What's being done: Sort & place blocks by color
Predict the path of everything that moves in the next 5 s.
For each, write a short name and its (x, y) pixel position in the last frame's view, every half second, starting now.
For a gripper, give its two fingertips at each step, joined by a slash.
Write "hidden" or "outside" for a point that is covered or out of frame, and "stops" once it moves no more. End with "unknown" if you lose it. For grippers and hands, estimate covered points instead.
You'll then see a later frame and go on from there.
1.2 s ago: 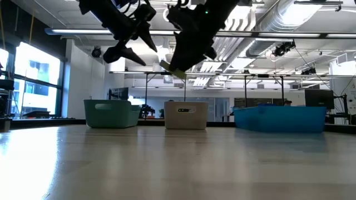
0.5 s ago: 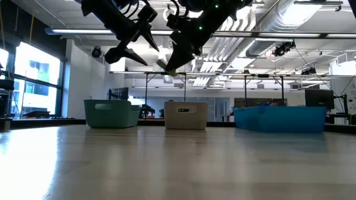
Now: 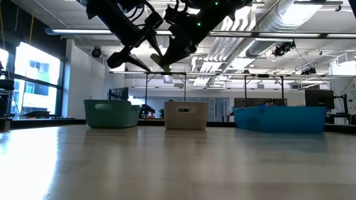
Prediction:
yellow block: (161, 63) (161, 64) (162, 64) (161, 64) (161, 64) (150, 69) (127, 83) (116, 87) hidden hidden hidden
robot's left gripper: (152, 70)/(163, 59) (154, 72)/(165, 62) (155, 71)/(164, 61) (159, 68)/(165, 62) (162, 64)/(164, 62) (154, 66)/(155, 64) (127, 83)/(129, 83) (116, 86)/(119, 86) (115, 87)/(122, 85) (136, 60)/(141, 55) (132, 37)/(136, 28)
robot's right gripper: (162, 65)/(164, 65) (163, 66)/(165, 66) (163, 66)/(165, 67) (162, 65)/(164, 66) (163, 65)/(165, 66) (157, 59)/(162, 62) (155, 58)/(164, 64) (154, 56)/(163, 64) (152, 54)/(161, 62) (154, 41)/(162, 50) (186, 32)/(190, 39)

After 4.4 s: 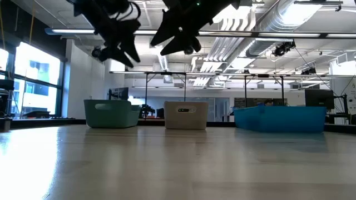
robot's left gripper: (133, 68)/(139, 64) (133, 38)/(137, 30) (121, 34)/(124, 23) (103, 39)/(103, 28) (89, 42)/(87, 31) (86, 48)/(82, 37) (87, 44)/(83, 33) (89, 41)/(85, 30) stops
robot's right gripper: (153, 46)/(161, 54) (179, 29)/(183, 36) (211, 49)/(214, 57) (226, 53)/(230, 62) (234, 54)/(238, 64) (240, 61)/(244, 72) (259, 58)/(260, 70) (273, 49)/(270, 59) (281, 58)/(276, 68) stops

